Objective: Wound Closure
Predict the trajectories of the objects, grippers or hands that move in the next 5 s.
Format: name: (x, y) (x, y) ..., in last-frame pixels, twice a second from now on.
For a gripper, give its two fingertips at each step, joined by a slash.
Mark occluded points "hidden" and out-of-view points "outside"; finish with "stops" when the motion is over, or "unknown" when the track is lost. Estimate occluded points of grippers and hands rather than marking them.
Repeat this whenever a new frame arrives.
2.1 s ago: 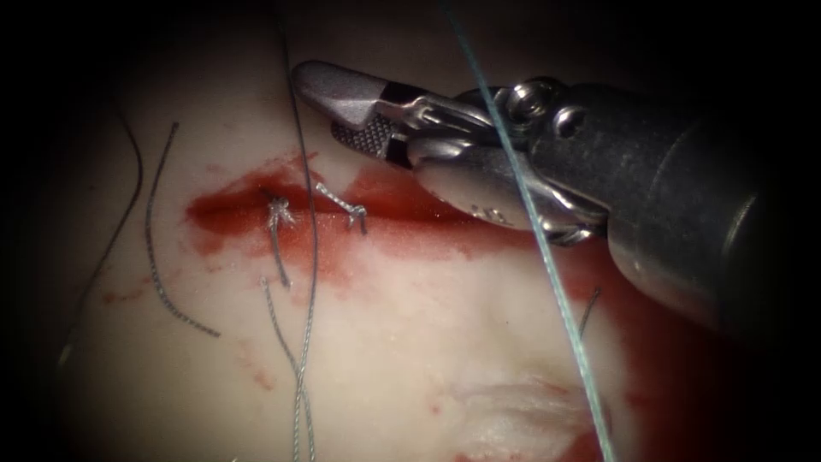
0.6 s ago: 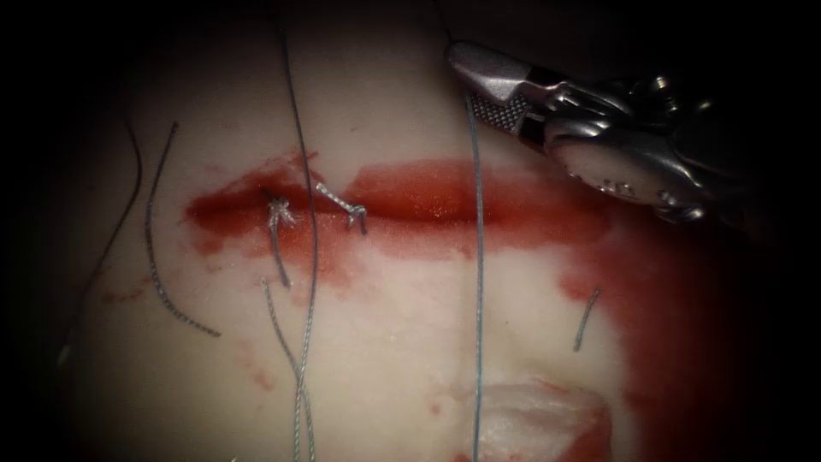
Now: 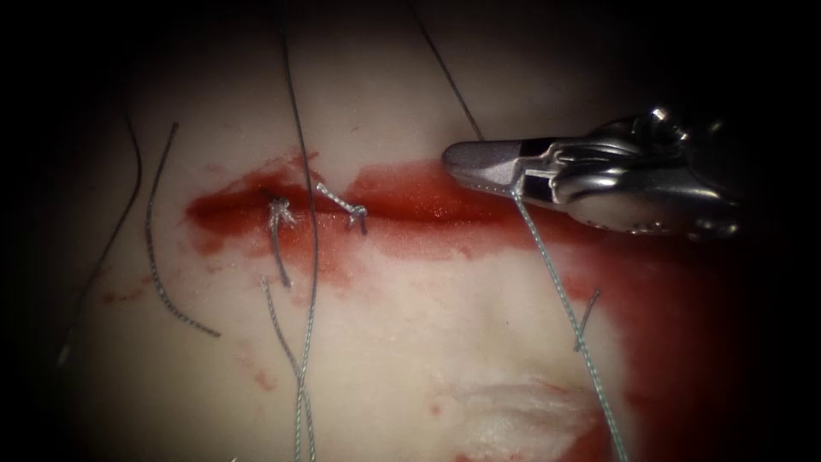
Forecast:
curved suture needle: (59, 381) (59, 381) (59, 381) (59, 381) (60, 381) (60, 381) (60, 381) (61, 381) (74, 382) (90, 382) (103, 382)
long braided suture thread: (507, 180) (255, 261) (214, 261) (377, 200) (367, 208) (358, 216) (348, 216) (303, 233) (337, 179) (387, 136) (402, 138)
short thread offcut: (156, 246) (156, 246) (156, 246) (156, 246) (156, 246) (156, 246) (156, 246) (156, 246) (179, 239) (209, 236) (236, 241)
left gripper: outside (148, 343)/(166, 429) (158, 249)/(145, 309) (111, 247)/(92, 314) (194, 160)/(180, 205) (277, 73)/(268, 95) (312, 26)/(307, 35) (325, 151)/(322, 158) outside outside outside
right gripper: (444, 155)/(448, 167) (327, 423)/(332, 430) (385, 439)/(391, 441) (461, 350)/(464, 359) (448, 362)/(452, 371) (435, 374)/(439, 383) (430, 379)/(434, 388) (428, 352)/(432, 351) (425, 287)/(430, 279) (420, 275)/(425, 266) (411, 309)/(415, 299)

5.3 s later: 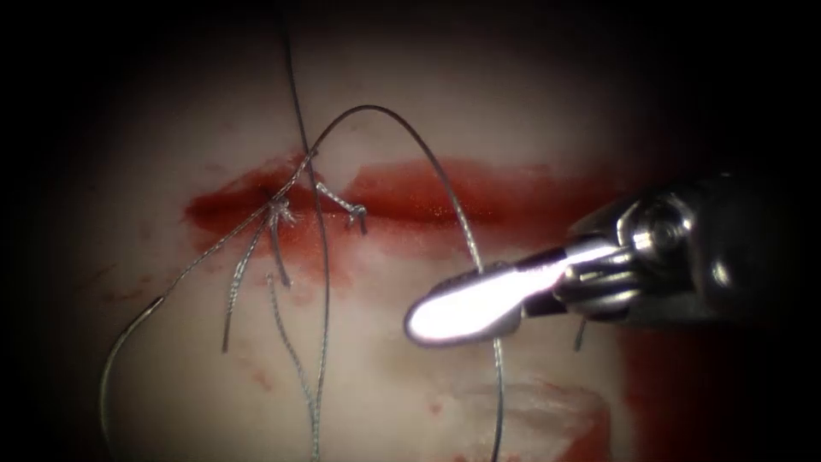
curved suture needle: (110, 381) (110, 381) (118, 380) (166, 367) (228, 338) (266, 320) (257, 322) (237, 326) (216, 331) stops
long braided suture thread: (410, 139) (419, 141) (467, 134) (567, 115) (577, 115) (585, 114) (585, 112) (581, 111) stops
short thread offcut: (251, 244) (250, 243) (240, 238) (223, 231) (223, 231) (223, 231) (222, 230) (218, 229) stops
left gripper: outside outside outside outside outside (298, 415)/(284, 360) (253, 345)/(240, 356) (274, 345)/(235, 368) (295, 345)/(229, 380) (283, 346)/(214, 382) (263, 348)/(195, 382)
right gripper: (405, 329)/(409, 318) (426, 336)/(429, 325) (512, 284)/(514, 276) (636, 198)/(638, 190) (676, 142)/(677, 136) (706, 107)/(707, 101) (713, 105)/(715, 100) (708, 111)/(709, 105) (702, 117)/(704, 111) (699, 120)/(701, 113) (697, 122)/(699, 114)

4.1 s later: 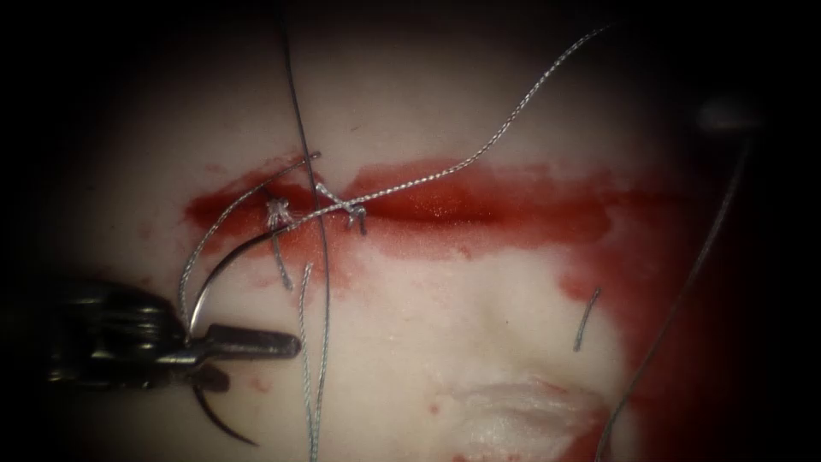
curved suture needle: (212, 332) (213, 331) (214, 330) (206, 308) (184, 252) (130, 195) (101, 166) (123, 183) (197, 190) (251, 198) (293, 216)
long braided suture thread: (577, 109) (577, 109) (577, 109) (555, 109) (499, 109) (584, 105) (648, 103) (448, 64) (386, 45) (319, 29) (344, 40)
left gripper: (299, 345)/(228, 382) (279, 347)/(210, 382) (259, 348)/(192, 381) (231, 334)/(179, 361) (189, 295)/(174, 309) (126, 236)/(121, 247) (98, 206)/(93, 216) (129, 225)/(124, 236) (201, 247)/(195, 260) (256, 264)/(256, 282) (282, 290)/(289, 320)
right gripper: (700, 118)/(703, 112) (698, 120)/(701, 113) (696, 122)/(699, 115) (695, 123)/(698, 115) outside outside outside (513, 157)/(516, 150) (357, 143)/(360, 136) (355, 144)/(359, 129) (332, 200)/(345, 153)

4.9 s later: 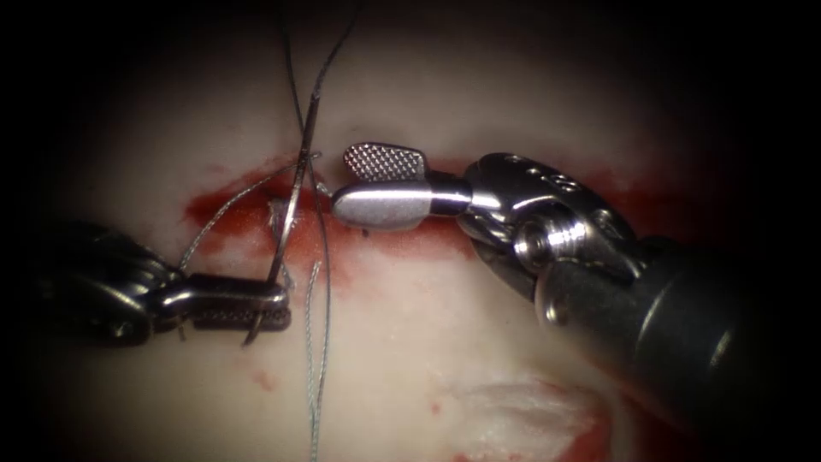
curved suture needle: (287, 218) (316, 209) (344, 200) (412, 169) (532, 85) (502, 87) (483, 92) (464, 96) (449, 101) (449, 107) (449, 113)
long braided suture thread: (339, 41) (364, 36) (390, 32) (460, 18) hidden hidden hidden hidden (576, 123) (569, 129) (562, 135)
left gripper: (286, 294)/(289, 318) (268, 272)/(290, 329) (249, 251)/(292, 339) (226, 203)/(289, 316) (299, 254)/(298, 212) (444, 221)/(443, 208) (437, 235)/(434, 223) (429, 250)/(425, 237) (423, 263)/(418, 250) (422, 266)/(417, 253) (421, 269)/(416, 257)
right gripper: (332, 205)/(345, 157) (333, 177)/(343, 139) (333, 148)/(341, 121) (382, 101)/(386, 83) (526, 13)/(530, 3) (508, 10)/(514, 0) (483, 13)/(491, 0) (459, 17)/(467, 1) (438, 21)/(446, 2) (432, 30)/(439, 8) (426, 38)/(432, 13)

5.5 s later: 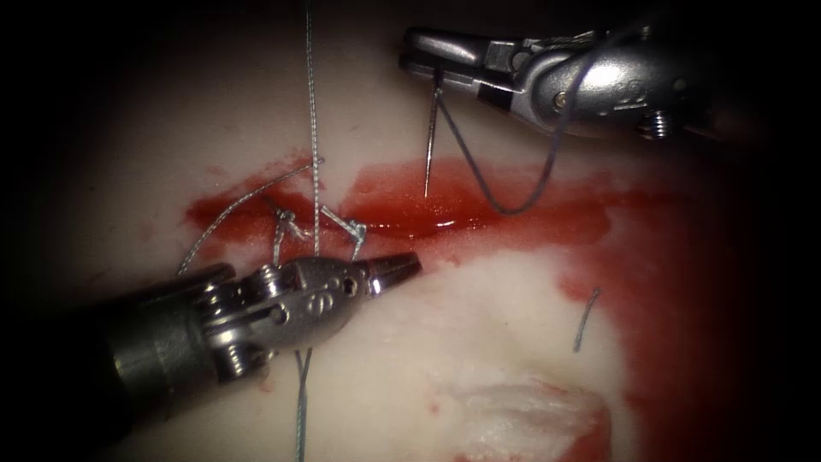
curved suture needle: (432, 132) (422, 146) (422, 151) (426, 150) (428, 146) (423, 150) (420, 160) (416, 171) (413, 181) (412, 186) (413, 189)
long braided suture thread: (536, 154) (507, 160) (511, 160) (507, 160) (510, 155) (518, 180) (525, 207) (529, 250) (532, 295) (532, 327) (526, 249)
left gripper: (421, 268)/(416, 255) (419, 277)/(414, 264) (418, 278)/(413, 266) (417, 278)/(412, 266) (416, 277)/(411, 265) (416, 277)/(410, 264) (416, 277)/(410, 264) (414, 277)/(410, 264) (413, 277)/(409, 265) (410, 278)/(407, 266) (414, 289)/(410, 276)
right gripper: (400, 62)/(407, 36) (382, 85)/(386, 58) (380, 91)/(382, 64) (382, 91)/(385, 64) (381, 81)/(384, 55) (376, 89)/(378, 63) (373, 101)/(375, 77) (366, 119)/(369, 95) (360, 137)/(363, 113) (359, 148)/(362, 123) (366, 141)/(367, 117)

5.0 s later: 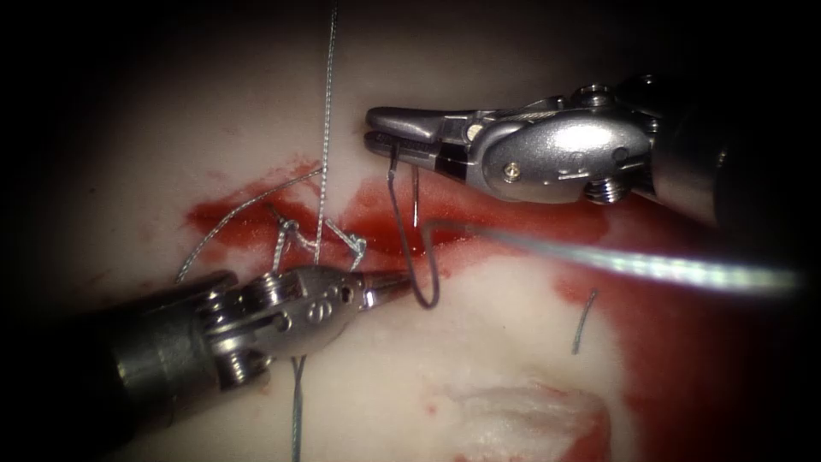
curved suture needle: (413, 189) (414, 195) (414, 207) (413, 220) (415, 230) (419, 240) (422, 249) (415, 265) (408, 283) (387, 312) (293, 348)
long braided suture thread: (526, 249) (494, 135) (486, 106) (479, 78) (461, 69) (436, 72) (412, 76) (410, 91) (422, 99) (469, 88) (458, 110)
left gripper: (414, 289)/(410, 276) (413, 302)/(409, 289) (411, 303)/(408, 290) (409, 304)/(406, 291) (410, 297)/(402, 295) (413, 284)/(396, 301) (416, 272)/(390, 307) (435, 288)/(421, 315) (448, 310)/(443, 331) (439, 341)/(434, 368) outside
right gripper: (366, 141)/(367, 117) (371, 123)/(373, 98) (369, 135)/(372, 110) (368, 147)/(370, 122) (371, 165)/(374, 144) (379, 188)/(381, 173) (386, 210)/(389, 201) (378, 220)/(387, 180) (380, 219)/(394, 153) (417, 180)/(431, 111) (433, 147)/(442, 107)

